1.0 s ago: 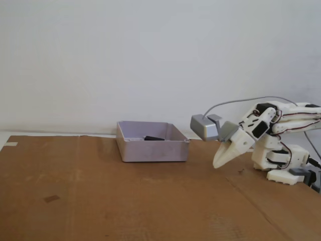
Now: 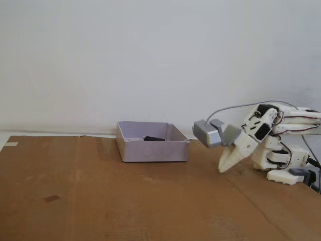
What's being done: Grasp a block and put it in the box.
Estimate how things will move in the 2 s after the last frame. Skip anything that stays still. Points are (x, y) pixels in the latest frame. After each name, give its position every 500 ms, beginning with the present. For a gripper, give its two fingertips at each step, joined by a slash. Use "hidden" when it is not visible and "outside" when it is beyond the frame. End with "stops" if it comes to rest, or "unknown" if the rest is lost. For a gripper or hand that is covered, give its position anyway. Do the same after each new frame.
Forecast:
gripper: (216, 168)/(216, 168) (228, 175)/(228, 175) (226, 170)/(226, 170) stops

